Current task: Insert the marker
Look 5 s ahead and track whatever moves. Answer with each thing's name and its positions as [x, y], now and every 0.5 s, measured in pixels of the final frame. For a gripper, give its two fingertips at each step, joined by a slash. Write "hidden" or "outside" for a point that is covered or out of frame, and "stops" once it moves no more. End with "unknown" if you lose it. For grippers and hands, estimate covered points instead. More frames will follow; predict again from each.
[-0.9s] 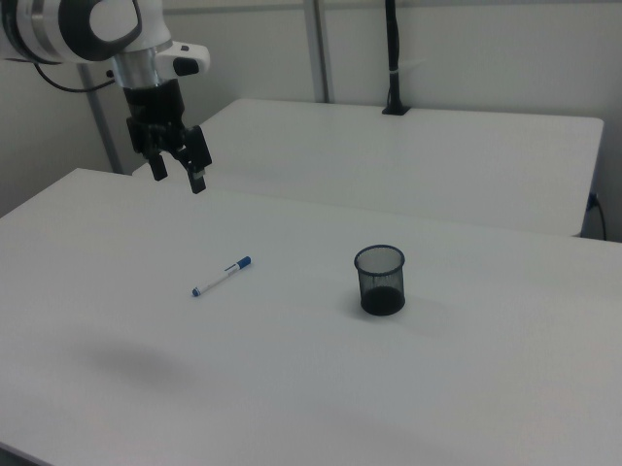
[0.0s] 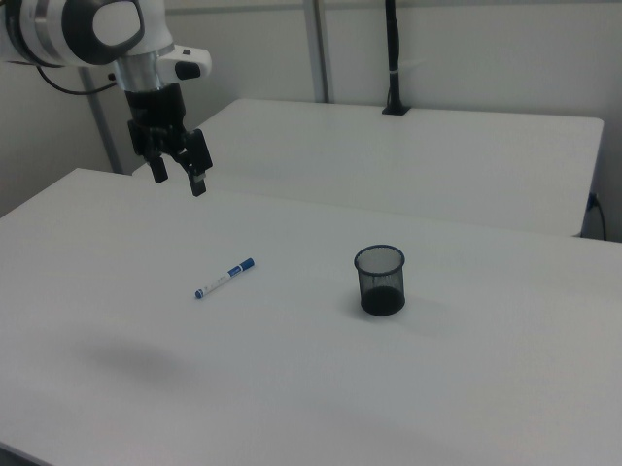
blue and white marker: [224, 279] [224, 279] [224, 279] [224, 279] [224, 278] [225, 278] [236, 270] [269, 237] [334, 205] [382, 197] [393, 218]
gripper: [200, 193]/[165, 181] [215, 206]/[182, 194] [234, 238]/[207, 223] [235, 267]/[216, 257] [240, 275]/[223, 267] [239, 281]/[227, 275] [236, 279]/[231, 276] [267, 244]/[262, 242] [345, 198]/[340, 195] [395, 186]/[390, 182] [403, 214]/[396, 211]

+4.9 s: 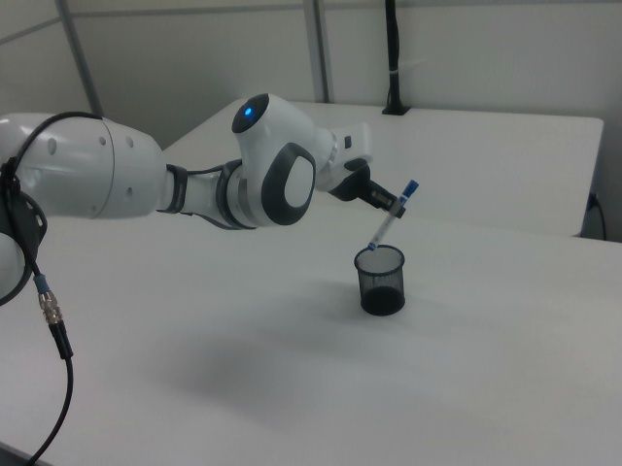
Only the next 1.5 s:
blue and white marker: [394, 216] [391, 236] [389, 256] [387, 274]
gripper: [402, 212]/[395, 209] [408, 228]/[400, 223] [411, 229]/[390, 217] [346, 192]/[322, 179]

